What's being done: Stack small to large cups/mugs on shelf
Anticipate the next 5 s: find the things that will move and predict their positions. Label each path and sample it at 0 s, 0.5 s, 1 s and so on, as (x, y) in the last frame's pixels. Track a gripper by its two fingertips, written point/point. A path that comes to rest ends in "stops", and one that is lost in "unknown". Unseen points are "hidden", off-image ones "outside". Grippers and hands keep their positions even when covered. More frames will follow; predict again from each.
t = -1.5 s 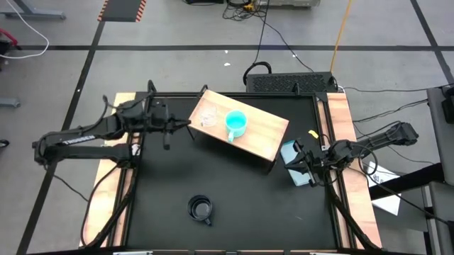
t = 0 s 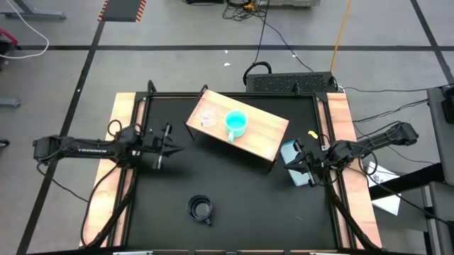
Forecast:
left gripper: (184, 149)/(184, 147) (175, 151)/(175, 149) (171, 153)/(171, 151) (174, 164)/(175, 162) (178, 174)/(179, 173) (184, 184)/(185, 182) (194, 192)/(195, 191) (195, 196)/(198, 192) (193, 203)/(199, 194) stops

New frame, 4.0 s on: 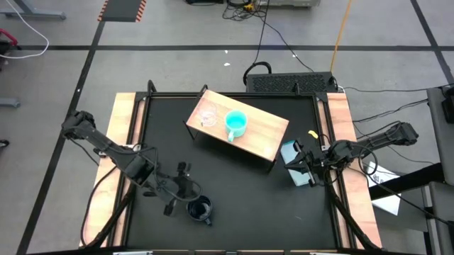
dark blue mug: (200, 208) (200, 208) (200, 208) (200, 208) (200, 208) (200, 208) (200, 208) (200, 208) (201, 207) (213, 202) (227, 192)
left gripper: (193, 203)/(199, 194) (194, 204)/(201, 194) (195, 205)/(202, 195) (196, 205)/(202, 196) (196, 205)/(202, 195) (198, 205)/(204, 196) (199, 204)/(204, 196) (200, 202)/(204, 197) (202, 200)/(204, 197) (212, 193)/(214, 191) (225, 181)/(225, 178)

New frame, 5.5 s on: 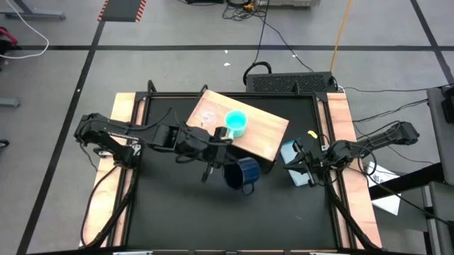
dark blue mug: (242, 174) (235, 168) (229, 162) (237, 156) (248, 150) (250, 140) (251, 130) (253, 122) (250, 123) (239, 151) (235, 176)
left gripper: (238, 163)/(238, 160) (229, 157)/(230, 154) (222, 151)/(223, 148) (231, 144)/(232, 141) (243, 136)/(244, 133) (246, 127)/(247, 124) (248, 117)/(249, 114) (249, 108)/(251, 105) (246, 110)/(248, 108) (240, 140)/(241, 138) (237, 168)/(239, 166)

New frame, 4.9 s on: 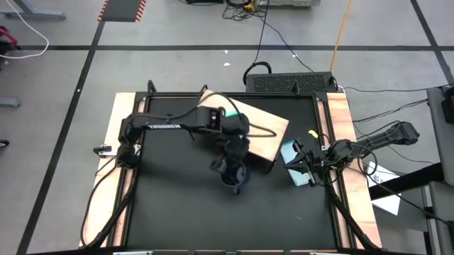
dark blue mug: (235, 174) (236, 183) (235, 187) (233, 190) (234, 191) (234, 191) (236, 191) (236, 192) (236, 193) (234, 191) (232, 190)
left gripper: (236, 166)/(238, 164) (238, 176)/(240, 174) (238, 180)/(240, 177) (237, 183)/(239, 181) stops

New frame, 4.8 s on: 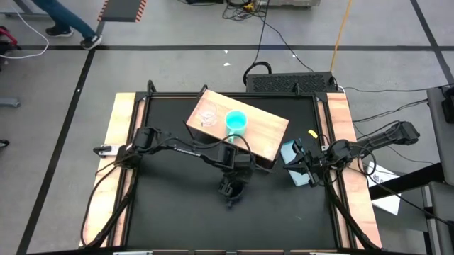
left gripper: (238, 185)/(240, 183) (237, 186)/(240, 183) (237, 186)/(240, 183) (234, 187)/(239, 183) (231, 188)/(238, 182) (226, 187)/(234, 180) (213, 180)/(218, 175) (200, 173)/(202, 170) (190, 166)/(190, 165) (188, 164)/(188, 163) (185, 161)/(185, 159)

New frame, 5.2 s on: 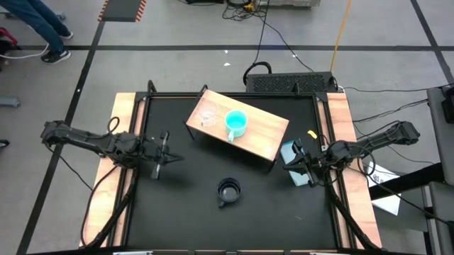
right gripper: (283, 166)/(283, 168) (282, 167)/(282, 169) (282, 167)/(282, 169) (283, 167)/(283, 168) (284, 166)/(284, 168) (283, 168)/(283, 169) (273, 178)/(274, 179) (259, 181)/(260, 183) (253, 180)/(253, 182) (245, 184)/(247, 187) (238, 188)/(240, 192)

